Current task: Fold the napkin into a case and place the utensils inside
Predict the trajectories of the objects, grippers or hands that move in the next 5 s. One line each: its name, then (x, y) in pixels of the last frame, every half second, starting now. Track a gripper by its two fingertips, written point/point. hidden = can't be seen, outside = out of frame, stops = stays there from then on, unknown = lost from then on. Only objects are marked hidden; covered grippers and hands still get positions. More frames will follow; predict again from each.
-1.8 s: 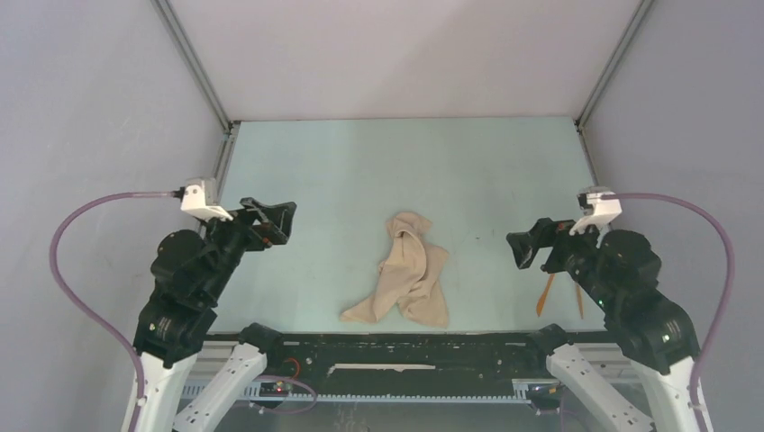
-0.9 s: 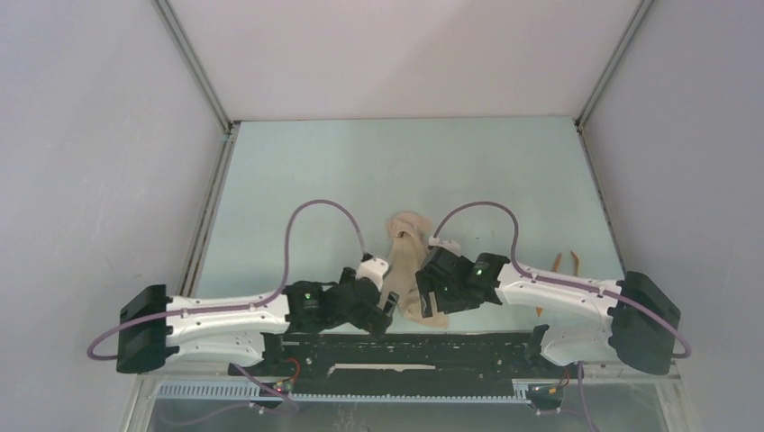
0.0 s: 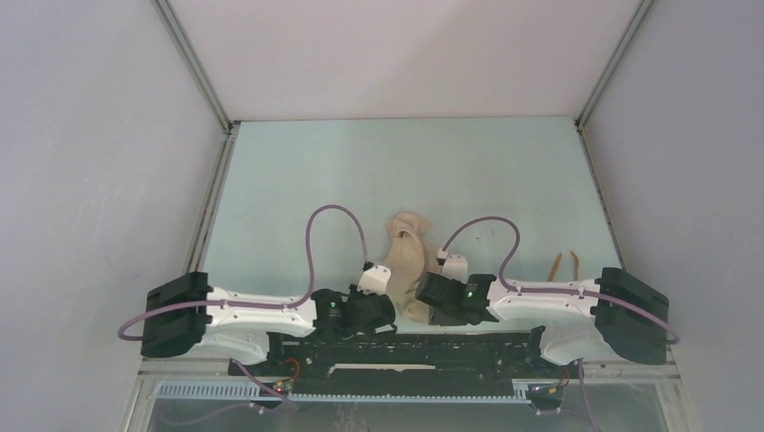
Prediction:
beige cloth napkin: (405, 276) (411, 265) (403, 262) (394, 264) stops
robot's left gripper: (369, 310)/(372, 311) (329, 254)/(329, 254) (306, 249)/(306, 249) (322, 216)/(351, 210) (424, 243)/(448, 238) (414, 244)/(432, 239) (416, 244)/(429, 240) (415, 244)/(415, 244) (415, 243)/(430, 238) (419, 247)/(432, 243) (422, 244)/(424, 244)
robot's right gripper: (434, 317)/(447, 317) (467, 282)/(467, 282) (496, 255)/(496, 255) (470, 271)/(470, 271) stops

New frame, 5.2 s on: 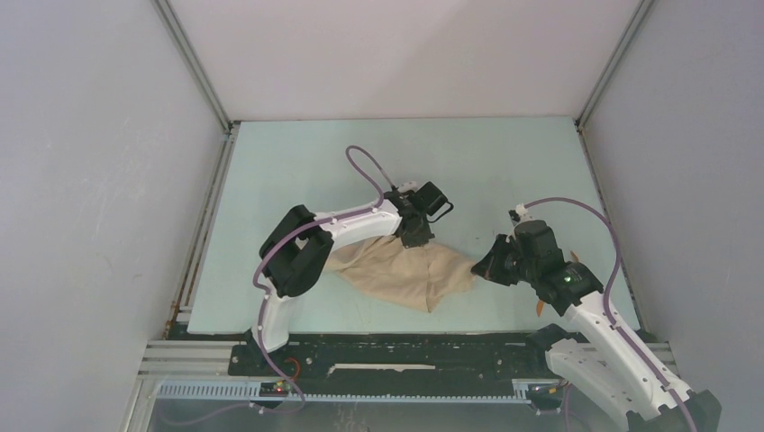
beige cloth napkin: (393, 265) (379, 229) (382, 79) (389, 191) (388, 241) (385, 248) stops
robot's left gripper: (421, 243)/(421, 243) (379, 163)/(379, 163) (277, 25)/(277, 25) (303, 232)/(303, 232) (280, 266)/(280, 266) (256, 254)/(274, 229) (382, 175)/(413, 179) (414, 178)/(435, 187) (411, 180)/(424, 187) (409, 182)/(413, 184) (399, 187)/(399, 187)
robot's right gripper: (474, 270)/(474, 270) (463, 219)/(463, 219) (483, 85)/(483, 85) (453, 256)/(453, 256) (454, 302)/(454, 302) (461, 251)/(480, 265) (459, 201)/(472, 215) (472, 200)/(484, 214) stops

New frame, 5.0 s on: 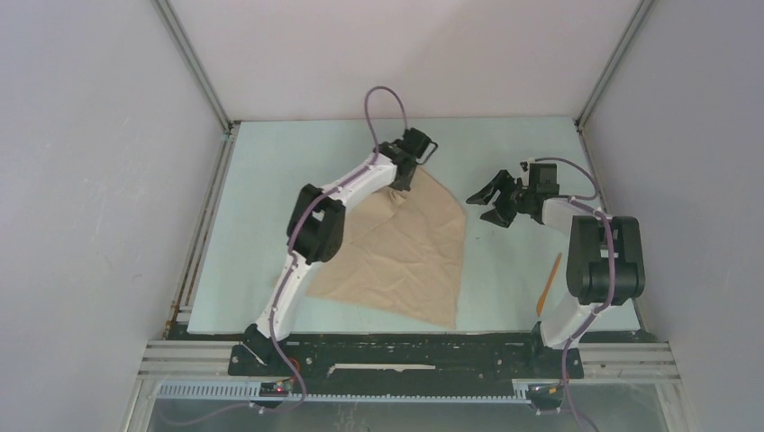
beige cloth napkin: (384, 249) (371, 236) (371, 235) (370, 234) (370, 233) (370, 233) (370, 233) (372, 231) stops
robot's left gripper: (393, 185)/(393, 185) (278, 130)/(301, 129) (344, 198)/(366, 192) (349, 248)/(369, 240) (350, 247)/(369, 239) (350, 247)/(369, 239) (352, 247)/(371, 239) (352, 249)/(371, 242) (354, 239)/(374, 232) (343, 230)/(363, 226) (329, 222)/(350, 217)
robot's right gripper: (467, 201)/(479, 215) (450, 202)/(465, 218) (443, 191)/(453, 206) (430, 160)/(431, 174) (414, 201)/(426, 212) (452, 188)/(465, 206) (423, 171)/(429, 189) (442, 136)/(444, 150) (441, 141)/(457, 151) (442, 161)/(460, 166) (456, 164)/(456, 164)

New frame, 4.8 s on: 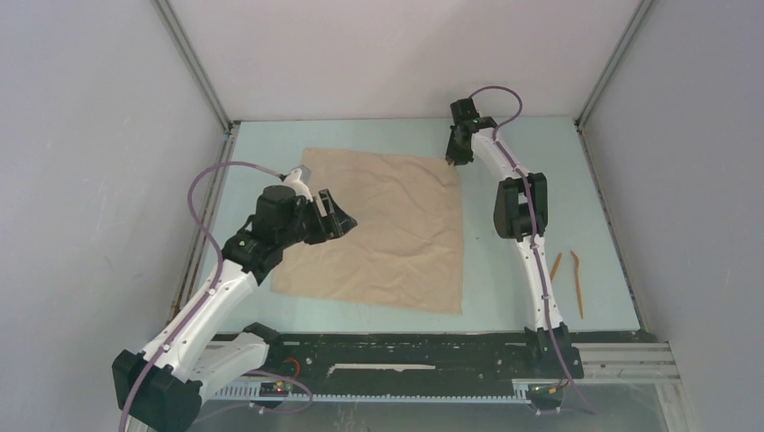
beige cloth napkin: (372, 230) (383, 223) (387, 220) (391, 216) (394, 214) (394, 214) (397, 215) (401, 217) (404, 219) (408, 222) (410, 223)
robot's left gripper: (334, 227)/(355, 222) (324, 228)/(346, 223) (327, 240)/(349, 233) (313, 243)/(334, 234) (313, 243)/(334, 234) (312, 243)/(332, 234) (310, 244)/(331, 235) (294, 269)/(322, 252) (300, 283)/(314, 272) (308, 288)/(324, 275) (317, 292)/(330, 280)
robot's right gripper: (453, 163)/(456, 164) (466, 160)/(466, 160) (470, 150)/(492, 157) (467, 268)/(492, 278) (465, 273)/(482, 284) (467, 283)/(482, 293) (473, 287)/(481, 293) (483, 286)/(483, 286) (499, 286)/(499, 286) (508, 288)/(508, 288) (511, 290)/(511, 290)

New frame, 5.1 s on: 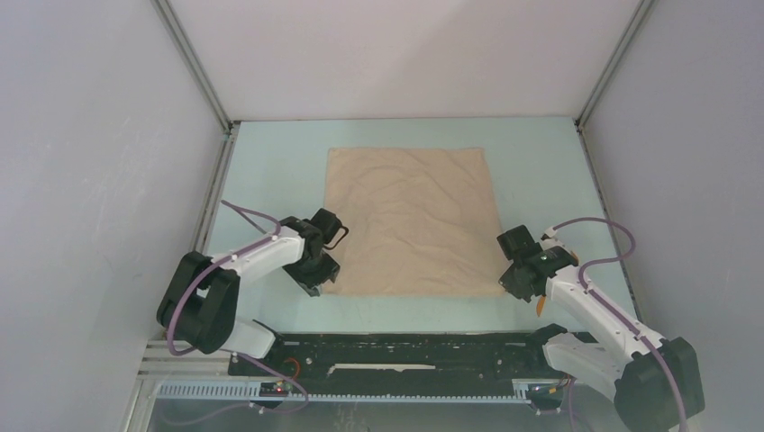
beige cloth napkin: (411, 223) (411, 223) (412, 223) (412, 213) (398, 223) (401, 239) (399, 223) (399, 221) (399, 231) stops
robot's left gripper: (318, 294)/(331, 281) (321, 295)/(332, 285) (330, 287)/(330, 286) (327, 247)/(327, 247) (275, 176)/(275, 176) (294, 128)/(294, 128) (326, 150)/(326, 150) (326, 176)/(326, 176) (321, 245)/(321, 245) (316, 257)/(316, 257) (312, 259)/(312, 259)
robot's right gripper: (511, 290)/(511, 290) (511, 291)/(511, 291) (511, 291)/(511, 291) (499, 259)/(499, 259) (545, 216)/(545, 216) (529, 142)/(529, 142) (484, 148)/(484, 148) (476, 173)/(476, 173) (479, 248)/(479, 248) (482, 257)/(482, 257) (486, 259)/(486, 259)

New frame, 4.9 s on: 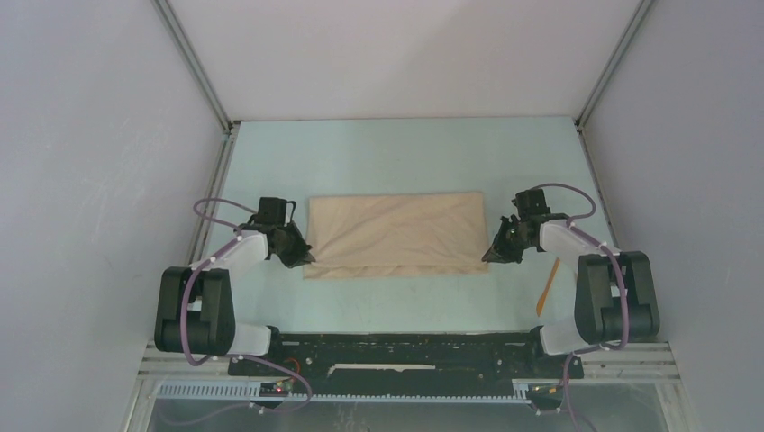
beige cloth napkin: (396, 235) (395, 237) (394, 240) (393, 241) (392, 244) (390, 247) stops
robot's left gripper: (312, 259)/(312, 259) (310, 266)/(310, 266) (311, 276)/(311, 276) (308, 274)/(308, 274) (309, 286)/(309, 286) (310, 286)/(310, 286) (307, 296)/(307, 296) (303, 310)/(312, 301) (306, 291)/(317, 280) (319, 299)/(332, 287) (318, 244)/(334, 225)
robot's right gripper: (486, 259)/(486, 259) (486, 263)/(486, 263) (487, 263)/(487, 263) (487, 261)/(487, 261) (486, 265)/(486, 265) (484, 266)/(484, 266) (484, 266)/(484, 266) (484, 266)/(484, 266) (476, 249)/(496, 257) (464, 256)/(482, 266) (439, 198)/(458, 210)

